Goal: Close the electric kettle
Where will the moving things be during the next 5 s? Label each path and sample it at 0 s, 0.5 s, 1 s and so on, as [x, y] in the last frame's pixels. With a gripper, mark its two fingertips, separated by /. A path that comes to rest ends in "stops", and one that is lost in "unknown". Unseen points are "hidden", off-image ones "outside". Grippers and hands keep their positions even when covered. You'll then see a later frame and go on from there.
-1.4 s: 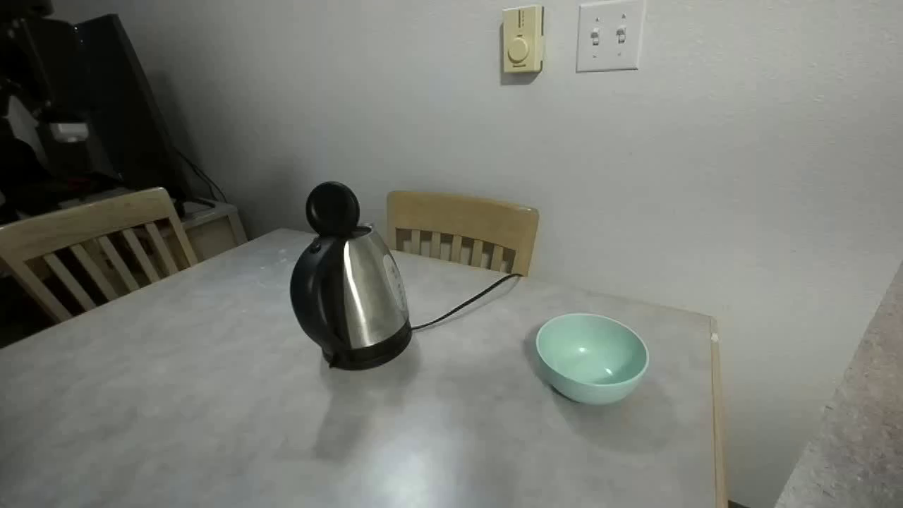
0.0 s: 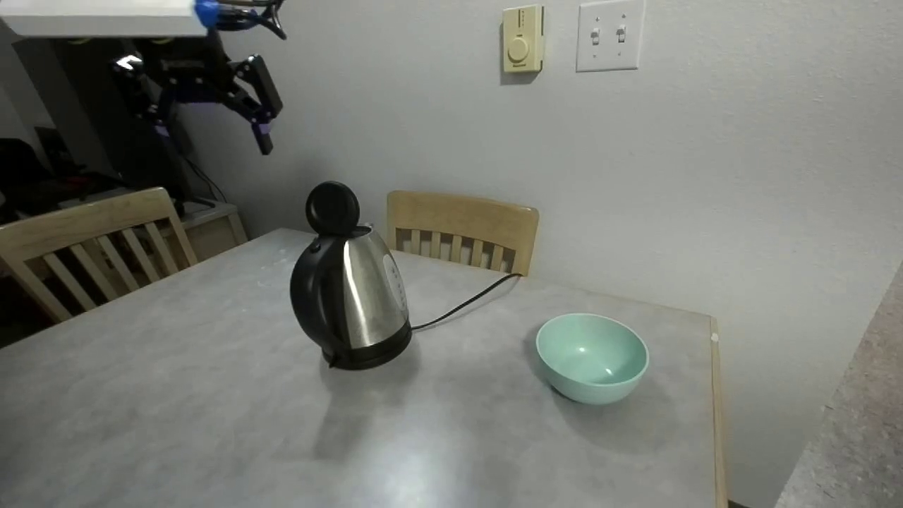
round black kettle lid: [332, 209] [332, 209] [332, 209] [332, 209] [332, 210] [336, 218] [341, 225] stops
black robot gripper: [165, 138]/[267, 152] [245, 159]/[293, 159] [295, 158]/[305, 156] [321, 163]/[328, 160] [332, 186]/[339, 183] [337, 201]/[344, 199] [342, 217]/[349, 216] [342, 226]/[350, 224] [326, 204]/[337, 203] [310, 182]/[324, 182] [287, 167]/[315, 167]

